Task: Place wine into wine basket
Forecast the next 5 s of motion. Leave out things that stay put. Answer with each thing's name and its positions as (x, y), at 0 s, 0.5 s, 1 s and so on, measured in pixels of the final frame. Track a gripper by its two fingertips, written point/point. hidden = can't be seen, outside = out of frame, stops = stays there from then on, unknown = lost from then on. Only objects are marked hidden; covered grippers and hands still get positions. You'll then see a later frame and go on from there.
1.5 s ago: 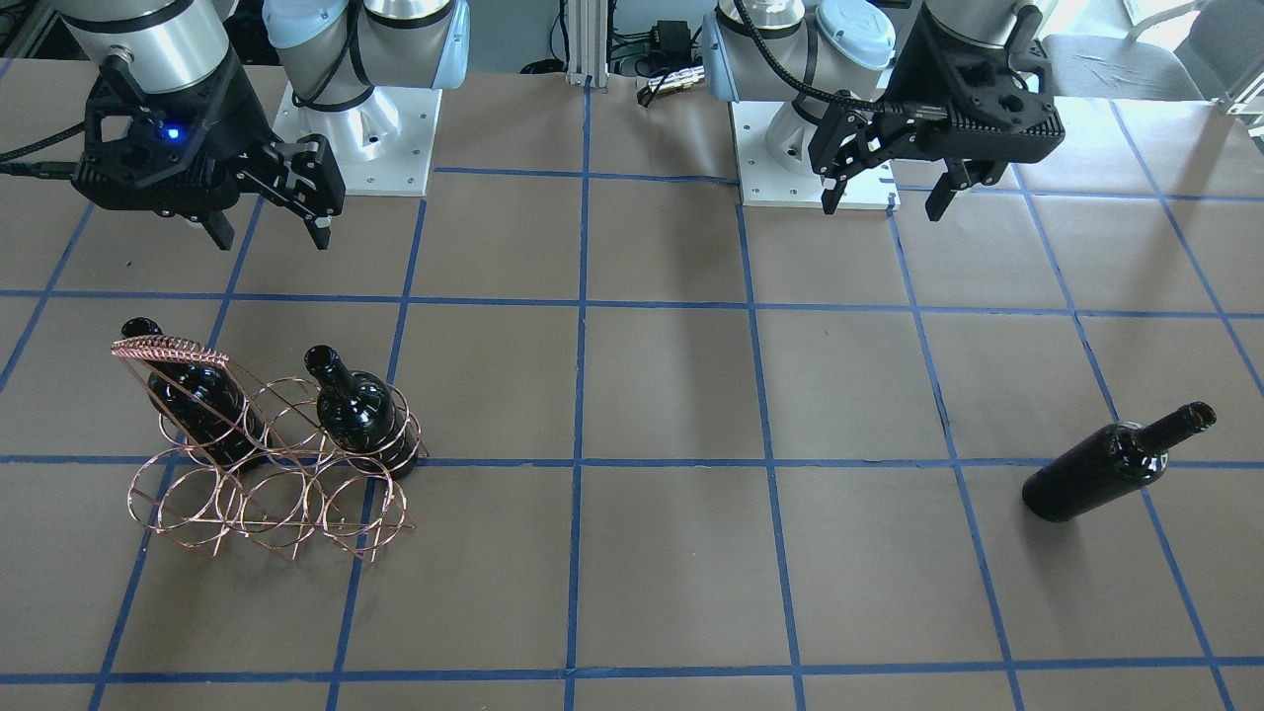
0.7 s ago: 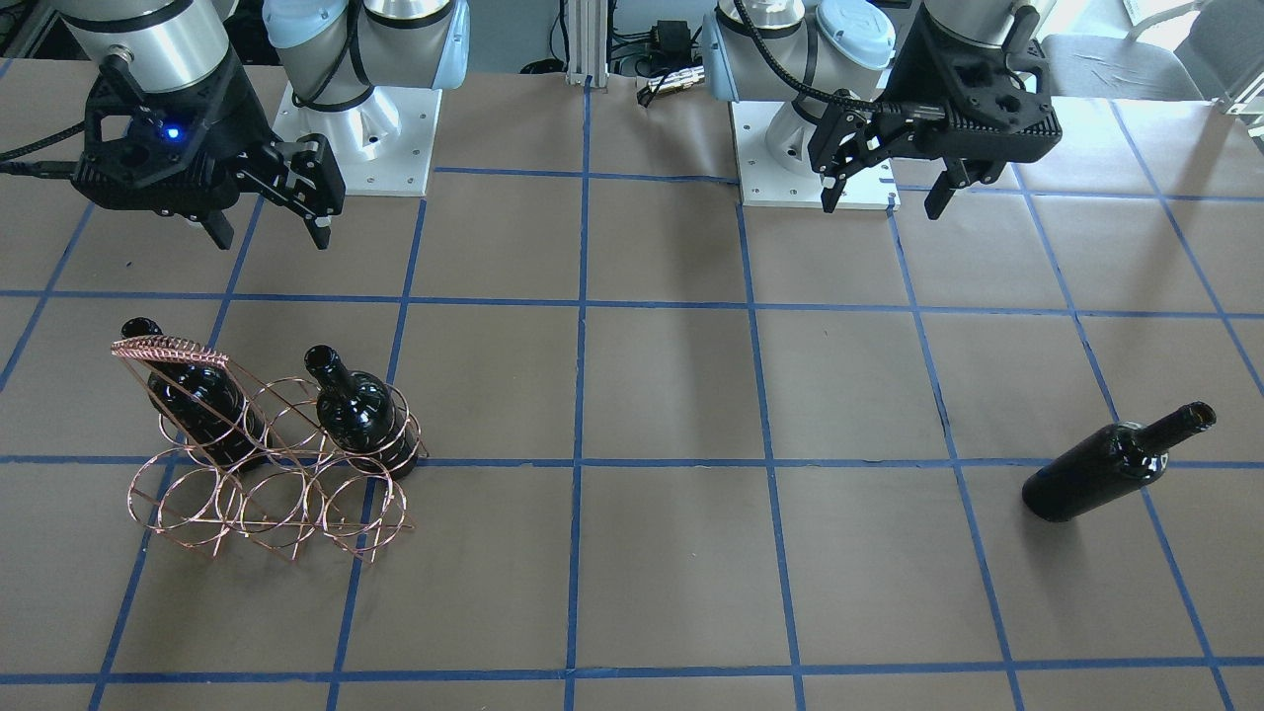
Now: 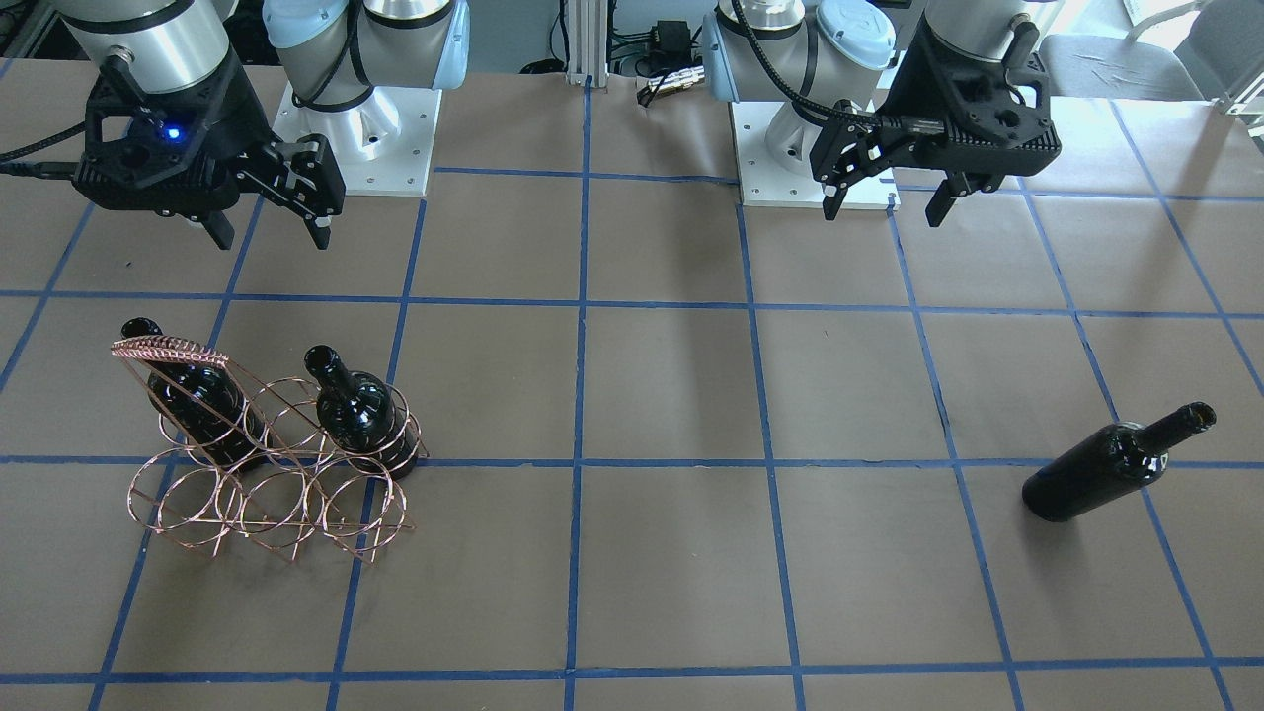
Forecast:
robot's left gripper: (925, 222)/(831, 216) (929, 221)/(835, 215) (960, 237)/(865, 227) (1097, 279)/(1000, 268) (1227, 339)/(1129, 328) (1251, 386)/(1158, 375) (1237, 416)/(1151, 405) (1225, 436)/(1142, 426) (1213, 440)/(1134, 431) (1197, 440)/(1133, 433) (1175, 435)/(1147, 432)

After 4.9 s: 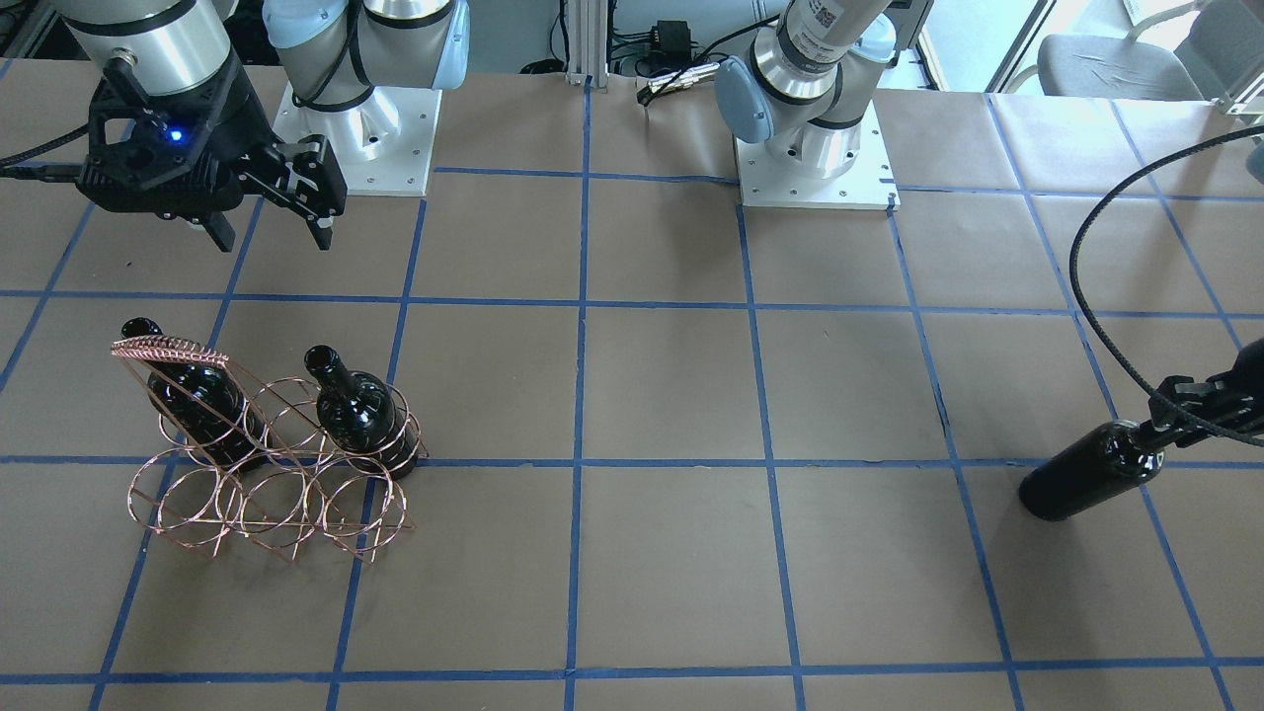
dark wine bottle: (1104, 466) (1052, 454) (1000, 441) (905, 407) (766, 353) (693, 316) (677, 298) stops
robot's left gripper: (1173, 438)/(1145, 435) (1182, 422)/(1153, 419) (1114, 407)/(1084, 405) (944, 385)/(913, 383) (782, 318)/(751, 314) (710, 271)/(682, 265) (705, 264)/(678, 258) (703, 268)/(676, 262) (703, 271)/(676, 265) (726, 270)/(663, 258) (784, 268)/(697, 256)
robot's right gripper: (322, 247)/(231, 248) (325, 247)/(234, 249) (323, 247)/(232, 248) (324, 246)/(234, 247) (324, 245)/(233, 247) (324, 248)/(234, 250) (322, 247)/(231, 248) (324, 247)/(233, 248) (325, 247)/(235, 248) (330, 246)/(239, 248) (372, 237)/(283, 237)

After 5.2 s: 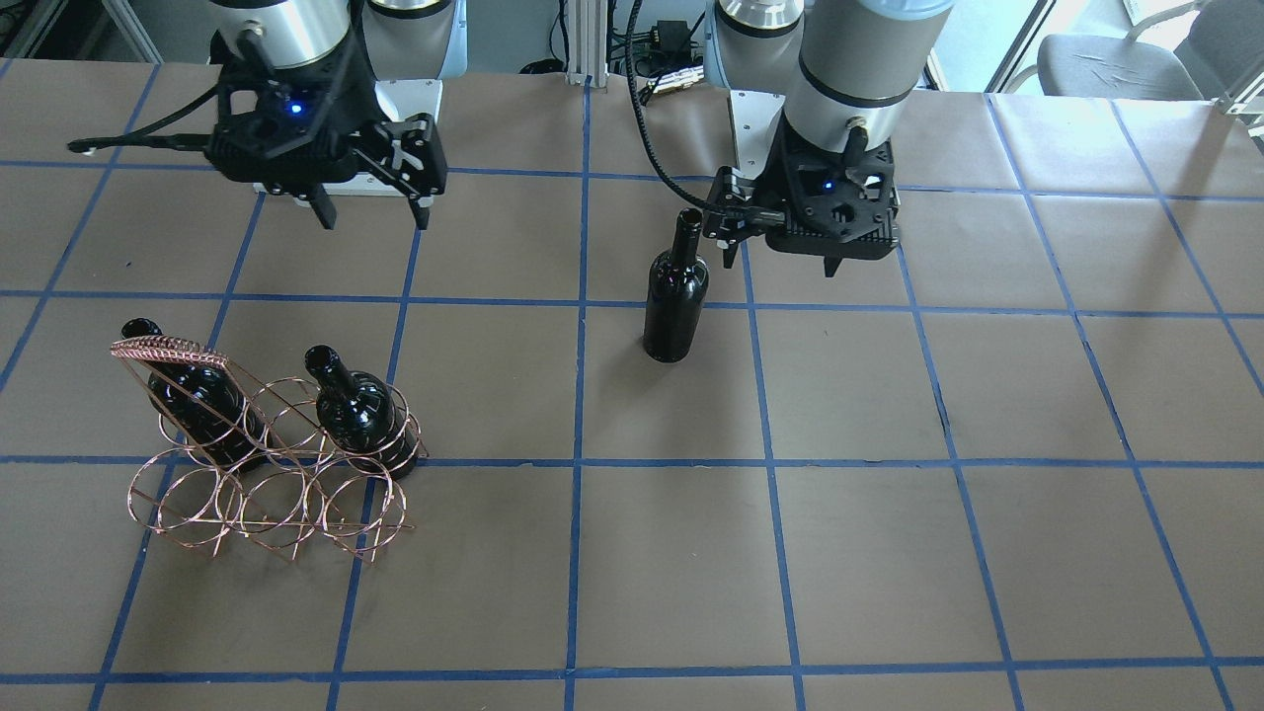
dark wine bottle: (675, 298) (675, 298) (675, 298) (675, 298) (675, 298) (675, 298) (675, 298) (675, 298) (675, 298) (621, 279) (537, 250)
robot's left gripper: (825, 270)/(733, 262) (1004, 298)/(912, 305) (1088, 322)/(1003, 333) (1113, 327)/(1033, 343) (1110, 330)/(1031, 346) (1103, 332)/(1025, 348) (1101, 331)/(1024, 347) (1096, 332)/(1019, 349) (1108, 319)/(1028, 336) (1106, 322)/(1027, 339) (1100, 328)/(1021, 344)
robot's right gripper: (418, 227)/(331, 227) (561, 193)/(480, 188) (696, 197)/(620, 189) (718, 234)/(648, 223) (716, 250)/(647, 239) (710, 253)/(646, 242) (710, 250)/(651, 241) (706, 252)/(660, 245) (699, 253)/(672, 250) (701, 249)/(673, 246) (642, 208)/(612, 206)

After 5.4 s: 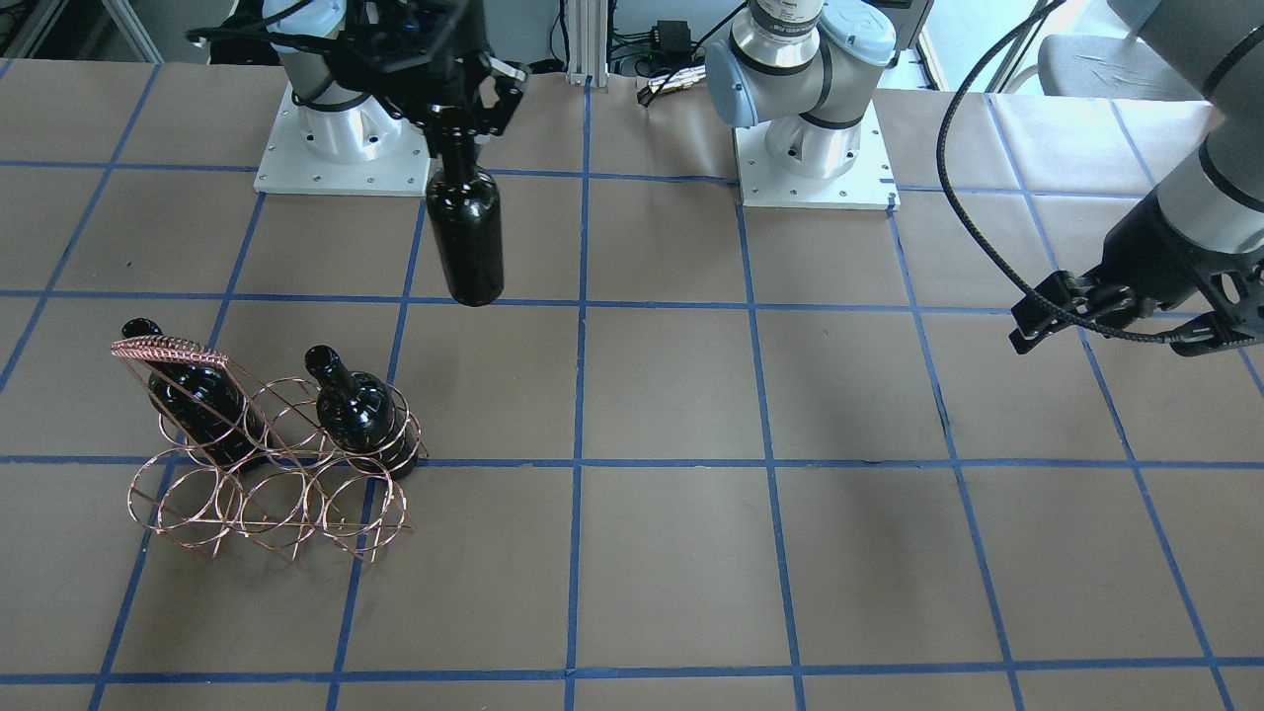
dark wine bottle: (464, 225) (310, 252) (247, 284) (245, 320) (244, 353) (250, 365) (256, 377) (265, 391) (275, 407) stops
robot's left gripper: (1097, 330)/(1018, 345) (1061, 317)/(974, 326) (1023, 280)/(928, 284) (1010, 265)/(914, 266) (1000, 267)/(905, 266) (987, 259)/(891, 257) (983, 259)/(887, 256) (991, 258)/(894, 257) stops
robot's right gripper: (476, 164)/(443, 159) (267, 171)/(231, 164) (202, 241)/(164, 234) (206, 282)/(169, 276) (206, 292)/(170, 286) (210, 300)/(174, 294) (218, 315)/(182, 309) (232, 350)/(197, 344) (247, 378)/(214, 373) (256, 378)/(222, 372) (293, 343)/(199, 332)

